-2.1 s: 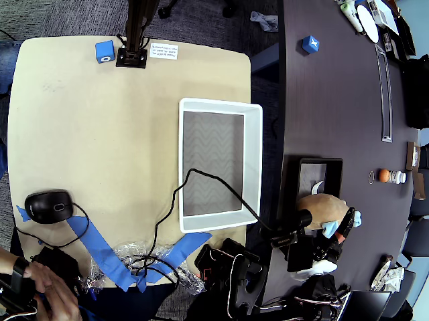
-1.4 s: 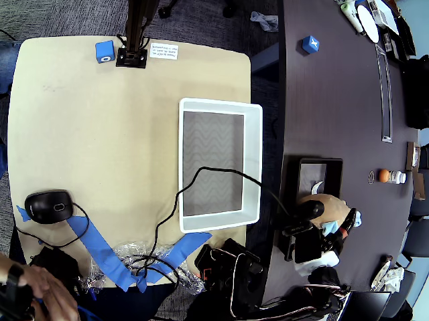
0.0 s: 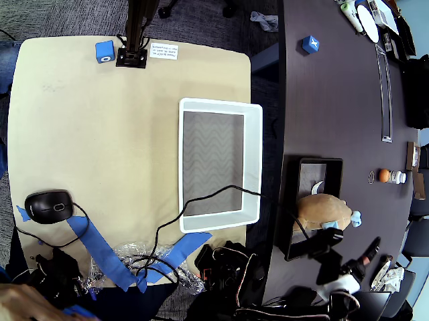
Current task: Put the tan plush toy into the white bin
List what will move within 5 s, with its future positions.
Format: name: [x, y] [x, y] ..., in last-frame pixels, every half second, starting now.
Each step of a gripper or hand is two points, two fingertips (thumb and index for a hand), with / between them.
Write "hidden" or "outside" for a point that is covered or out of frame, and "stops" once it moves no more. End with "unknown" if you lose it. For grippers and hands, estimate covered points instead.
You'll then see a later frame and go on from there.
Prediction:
black robot gripper: [334, 237]/[379, 237] [339, 246]/[385, 249] [328, 237]/[372, 239] [327, 231]/[368, 227] [325, 224]/[364, 215] [322, 221]/[360, 208] [320, 220]/[355, 203] [317, 218]/[350, 198] [316, 218]/[349, 197] [317, 219]/[334, 207] [318, 219]/[324, 214]
human hand on the left: outside outside [75, 319]/[94, 313] [85, 309]/[105, 296] [95, 300]/[116, 280] [99, 289]/[122, 265] [101, 278]/[126, 251] [103, 266]/[131, 236] [104, 266]/[131, 240] [101, 278]/[125, 259] [94, 289]/[124, 270]
human hand on the right: [34, 318]/[10, 288] [27, 314]/[3, 281] [44, 314]/[27, 278] [73, 314]/[60, 281] [101, 314]/[93, 285] [114, 313]/[105, 283] [121, 312]/[113, 278] [129, 311]/[120, 274] [131, 313]/[121, 277] [126, 316]/[114, 271] [124, 318]/[114, 280]

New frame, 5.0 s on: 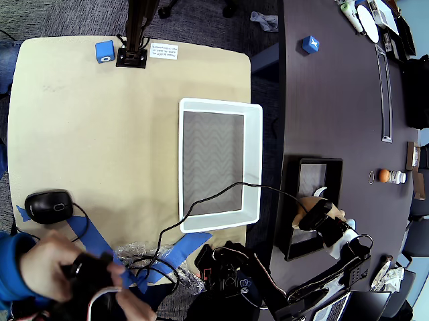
tan plush toy: [320, 215] [328, 218] [337, 205] [323, 192] [282, 187] [244, 183] [228, 177] [224, 169] [223, 162] stops
black robot gripper: [318, 219]/[324, 214] [326, 222]/[332, 217] [338, 211]/[346, 207] [327, 204]/[338, 200] [285, 200]/[299, 194] [243, 192]/[257, 182] [225, 184]/[239, 172] [222, 178]/[237, 160] [221, 176]/[240, 144] [231, 180]/[262, 140] [259, 194]/[305, 157]
human hand on the left: [94, 289]/[124, 270] [67, 305]/[93, 289] [32, 303]/[50, 291] [8, 290]/[17, 280] outside outside outside outside outside outside [5, 276]/[10, 262]
human hand on the right: [124, 318]/[114, 280] [105, 318]/[87, 290] [59, 312]/[47, 278] [18, 304]/[13, 264] [6, 291]/[1, 254] [3, 276]/[0, 241] [1, 263]/[0, 228] [0, 255]/[0, 220] [0, 256]/[0, 221] [2, 268]/[1, 233] [9, 289]/[7, 254]

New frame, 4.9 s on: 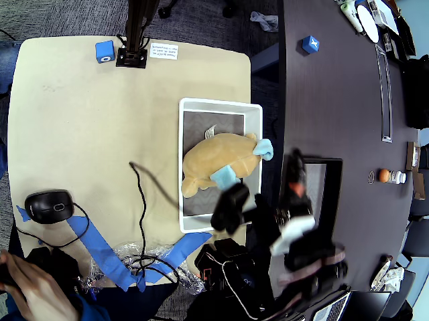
black robot gripper: [251, 191]/[296, 150] [290, 207]/[341, 187] [303, 212]/[353, 199] [309, 214]/[356, 205] [312, 215]/[358, 209] stops
human hand on the left: [1, 274]/[5, 259] [21, 281]/[30, 272] [29, 284]/[38, 276] [33, 285]/[43, 277] stops
human hand on the right: [5, 288]/[4, 252] [22, 294]/[20, 260] [28, 296]/[26, 261] [31, 296]/[29, 261] stops

